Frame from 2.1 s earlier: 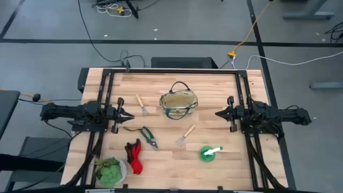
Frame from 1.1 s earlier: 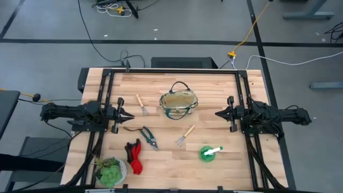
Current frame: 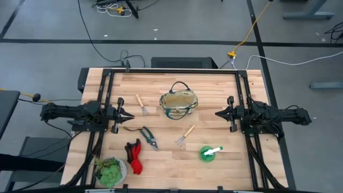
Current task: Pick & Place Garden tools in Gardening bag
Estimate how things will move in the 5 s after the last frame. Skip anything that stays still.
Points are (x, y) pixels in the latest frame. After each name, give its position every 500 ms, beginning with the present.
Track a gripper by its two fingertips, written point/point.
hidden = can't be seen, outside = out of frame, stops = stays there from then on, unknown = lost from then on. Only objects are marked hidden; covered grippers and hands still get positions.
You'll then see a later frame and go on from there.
robot's right gripper: (215, 114)/(215, 114) (215, 114)/(215, 114) (215, 114)/(215, 114) (215, 114)/(215, 114) (216, 114)/(215, 114) (219, 111)/(219, 111) (231, 104)/(231, 103) (247, 95)/(247, 95) (248, 89)/(248, 88) (257, 81)/(257, 80) (263, 77)/(262, 77)

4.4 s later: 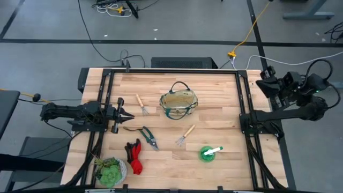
robot's right gripper: (255, 82)/(254, 82) (263, 77)/(263, 76) (259, 80)/(259, 79) (246, 88)/(246, 87) (232, 96)/(232, 95) (222, 99)/(222, 98) (220, 103)/(220, 102) (222, 111)/(222, 111) (227, 122)/(226, 122) (227, 135)/(226, 134) (228, 147)/(227, 147)

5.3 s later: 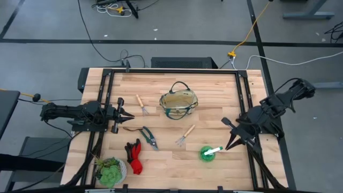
robot's right gripper: (227, 150)/(226, 149) (220, 148)/(219, 147) (214, 147)/(213, 146) (214, 148)/(213, 145) (216, 150)/(212, 142) (217, 150)/(212, 141) (219, 152)/(214, 143) stops

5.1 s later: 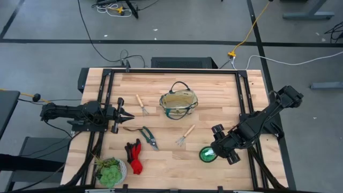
green spray bottle: (208, 153) (209, 154) (209, 154) (209, 154) (209, 154) (210, 154) (206, 148) (202, 140) (199, 130) (197, 123) (193, 118)
robot's right gripper: (220, 153)/(215, 143) (220, 152)/(216, 144) (219, 151)/(217, 146) (219, 149)/(218, 147) (219, 150)/(218, 147) (220, 150)/(219, 148) (218, 142)/(217, 140) (214, 134)/(214, 132) (210, 123)/(210, 121) (209, 117)/(209, 115) (207, 113)/(207, 110)

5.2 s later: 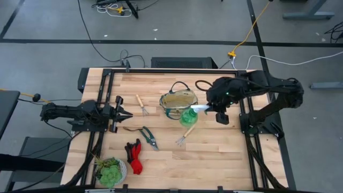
robot's left gripper: (133, 115)/(133, 116) (133, 114)/(132, 116) (131, 104)/(130, 107) (136, 96)/(136, 108) (152, 92)/(152, 106) (170, 94)/(171, 109) (185, 98)/(186, 113) (193, 102)/(194, 116) (197, 103)/(198, 117) (198, 104)/(199, 115) (198, 106)/(199, 113)

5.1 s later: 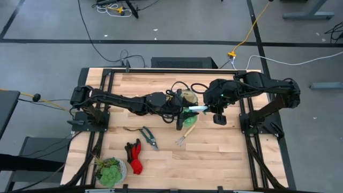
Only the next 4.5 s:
green spray bottle: (191, 116) (191, 116) (191, 116) (191, 115) (190, 114) (185, 109) (178, 103) (177, 101) (176, 97) (177, 96)
robot's left gripper: (198, 106)/(199, 113) (198, 107)/(199, 112) (198, 108)/(199, 112) (198, 107)/(199, 112) (198, 106)/(198, 111) (191, 100)/(191, 104) (183, 94)/(184, 98) (180, 90)/(182, 94) (183, 88)/(184, 92) (185, 86)/(186, 90)
robot's right gripper: (205, 111)/(205, 109) (205, 111)/(205, 109) (205, 112)/(205, 109) (206, 114)/(205, 108) (211, 115)/(210, 108) (212, 113)/(211, 108) (210, 112)/(210, 106) stops

